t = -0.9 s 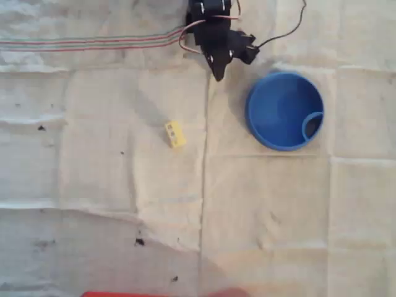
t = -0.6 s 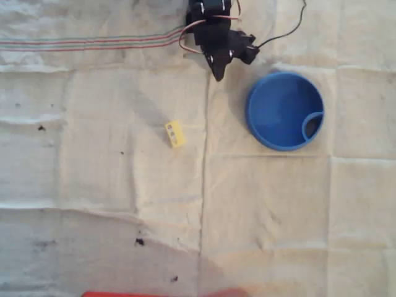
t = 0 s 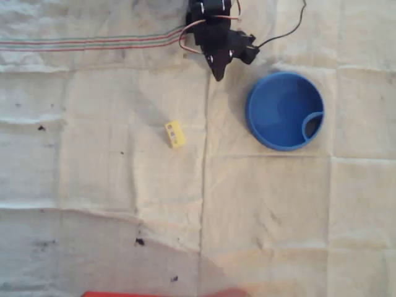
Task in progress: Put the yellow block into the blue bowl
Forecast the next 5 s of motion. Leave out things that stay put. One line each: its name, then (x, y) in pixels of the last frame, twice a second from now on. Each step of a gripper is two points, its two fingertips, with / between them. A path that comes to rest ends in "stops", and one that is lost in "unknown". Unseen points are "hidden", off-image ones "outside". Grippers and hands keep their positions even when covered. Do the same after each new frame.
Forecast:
gripper: (217, 79)/(217, 79) (219, 83)/(219, 83) (224, 95)/(224, 95) (213, 123)/(213, 123) (179, 132)/(184, 132) (179, 125)/(217, 122) (154, 136)/(189, 136) (161, 141)/(196, 139) (166, 142)/(200, 138) (167, 141)/(200, 138) (164, 139)/(180, 138)

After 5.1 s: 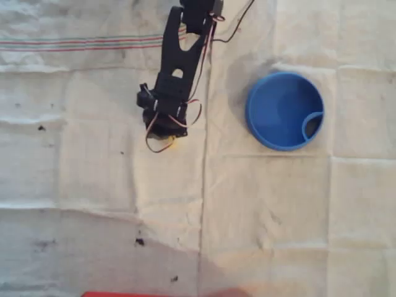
yellow block: (171, 134) (183, 139) (265, 117) (292, 112) (300, 118) (302, 114) stops
gripper: (163, 139)/(172, 138) (181, 140)/(187, 141) (257, 113)/(264, 113) (288, 106)/(294, 106) (287, 102)/(313, 102) (279, 70)/(279, 70) (261, 49)/(261, 49) (236, 78)/(236, 78) (230, 81)/(230, 81) (226, 78)/(226, 78) (223, 73)/(223, 73)

